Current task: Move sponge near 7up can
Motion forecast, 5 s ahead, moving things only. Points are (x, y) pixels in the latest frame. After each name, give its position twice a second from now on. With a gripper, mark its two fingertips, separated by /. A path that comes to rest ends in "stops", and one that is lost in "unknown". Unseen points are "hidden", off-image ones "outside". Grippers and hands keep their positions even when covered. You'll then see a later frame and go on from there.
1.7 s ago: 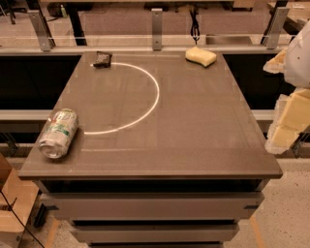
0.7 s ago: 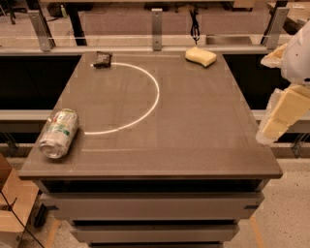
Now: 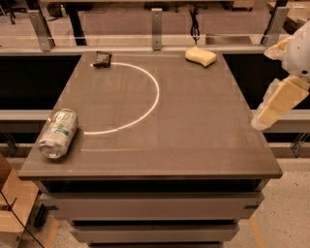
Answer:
robot gripper: (256, 125)/(266, 53) (247, 112)/(267, 49) (235, 100)/(262, 45) (227, 92)/(257, 43) (221, 88)/(252, 43) (212, 83)/(245, 44) (206, 79)/(240, 48) (202, 77)/(236, 50) (198, 77)/(232, 50) (189, 71)/(223, 48) (186, 68)/(219, 48)

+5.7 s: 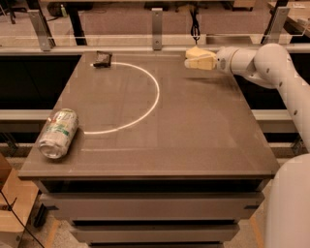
yellow sponge: (201, 57) (196, 56) (192, 56) (186, 55) (177, 50) (165, 46) (159, 46) (143, 62) (125, 81) (115, 100) (108, 115)
robot gripper: (186, 64)/(217, 50) (188, 63)/(211, 51) (189, 61)/(205, 51) (188, 59)/(198, 50) (183, 54)/(189, 46) (174, 50)/(180, 41) (169, 50)/(174, 40) (155, 63)/(158, 53) (140, 81)/(140, 70) (131, 97)/(130, 86) (124, 111)/(124, 99)

